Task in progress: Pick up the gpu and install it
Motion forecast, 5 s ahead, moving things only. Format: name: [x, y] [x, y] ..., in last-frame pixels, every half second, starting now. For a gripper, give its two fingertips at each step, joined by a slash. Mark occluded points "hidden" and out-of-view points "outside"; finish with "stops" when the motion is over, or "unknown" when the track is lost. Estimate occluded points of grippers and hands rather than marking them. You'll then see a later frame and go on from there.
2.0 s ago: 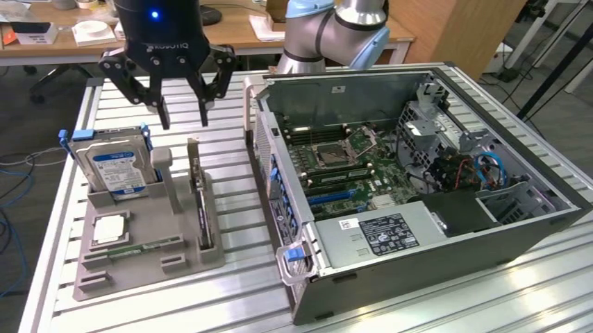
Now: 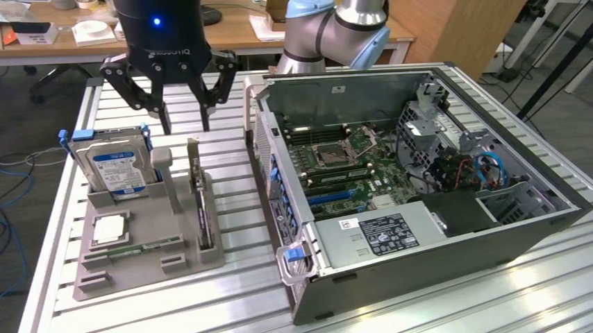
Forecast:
gripper: [205, 129]/[171, 132] [208, 131]/[173, 134] [210, 134]/[176, 137] [211, 136]/[177, 139] [211, 139]/[178, 142] [212, 142]/[179, 145] [212, 144]/[179, 147] [213, 147]/[180, 150] [213, 150]/[180, 153] [213, 152]/[181, 155] [214, 155]/[181, 158]

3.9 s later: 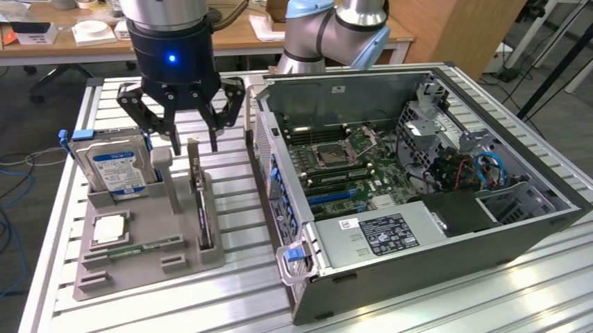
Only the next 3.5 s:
gripper: [213, 149]/[180, 152] [213, 152]/[181, 155] [214, 154]/[181, 158] [214, 157]/[182, 161] [215, 160]/[182, 164] [215, 163]/[183, 167] [215, 166]/[184, 170] [216, 169]/[184, 172]

